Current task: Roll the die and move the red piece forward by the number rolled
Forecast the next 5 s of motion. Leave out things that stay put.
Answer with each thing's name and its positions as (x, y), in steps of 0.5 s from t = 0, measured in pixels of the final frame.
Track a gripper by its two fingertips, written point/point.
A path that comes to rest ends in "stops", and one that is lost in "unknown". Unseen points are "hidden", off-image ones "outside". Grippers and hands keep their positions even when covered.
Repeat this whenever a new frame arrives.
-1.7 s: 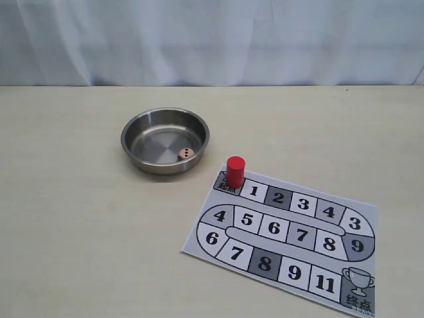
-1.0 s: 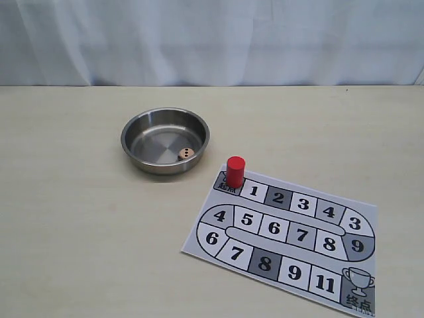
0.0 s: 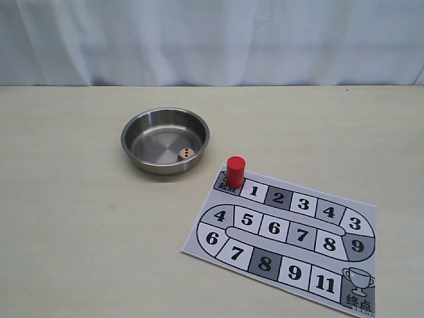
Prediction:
wooden die: (186, 156) (186, 156) (186, 156) (186, 156) (186, 156) (185, 156) (184, 156) hidden (183, 134) (201, 119) (263, 132)
robot's right gripper: outside (338, 86)/(365, 82) (239, 99)/(263, 88) (175, 113)/(203, 100) (163, 134)/(188, 120) (164, 154)/(187, 139) (171, 159)/(194, 145) (175, 156)/(189, 148) (164, 135)/(179, 128) (183, 111)/(199, 103) (252, 125)/(269, 117)

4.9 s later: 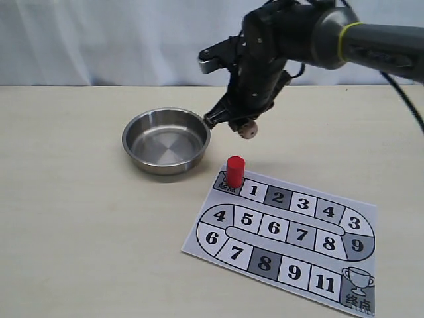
wooden die: (248, 129) (322, 142) (396, 155) (335, 152) (306, 142) stops
robot's right gripper: (230, 128)/(246, 119) (340, 144)/(359, 137) (384, 146)/(404, 143) (327, 139)/(362, 141) (332, 134)/(367, 134) (332, 136)/(341, 135) (314, 147)/(316, 147) (310, 157)/(312, 157) (310, 157)/(312, 157) (314, 145)/(316, 145) (247, 152)/(270, 143)

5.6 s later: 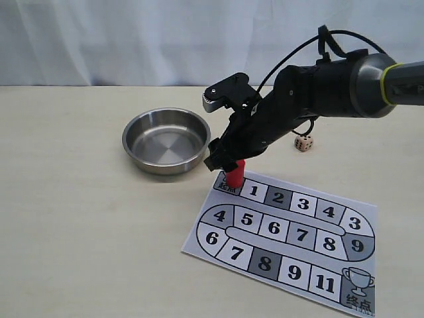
red cylindrical game piece: (235, 172) (235, 172) (234, 173) (237, 172) (255, 165) (261, 180) (270, 183) (279, 186) (287, 189) (301, 195) (310, 193)
robot's right gripper: (212, 164)/(240, 144) (214, 174)/(241, 156) (215, 176)/(241, 160) (220, 172)/(236, 162) (243, 164)/(261, 155) (249, 176)/(266, 168) (252, 166)/(270, 157) (276, 183)/(294, 175) (273, 183)/(292, 176) (294, 181)/(314, 174) (296, 194)/(315, 186)

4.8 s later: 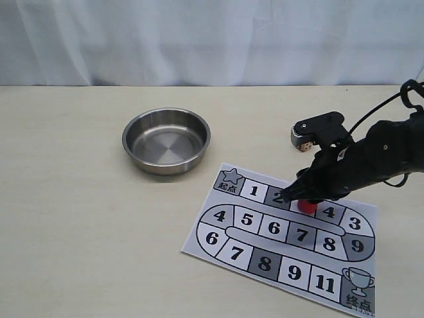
red cylindrical game piece: (309, 198) (313, 186) (330, 203) (336, 203) (356, 206) (360, 215) stops
robot's right gripper: (297, 191)/(316, 184) (300, 181)/(320, 174) (319, 194)/(340, 189) (324, 183)/(345, 178) (343, 196)/(366, 194) (350, 202)/(373, 202) (343, 205)/(375, 204) (339, 162)/(373, 163) (376, 143)/(379, 143) outside outside

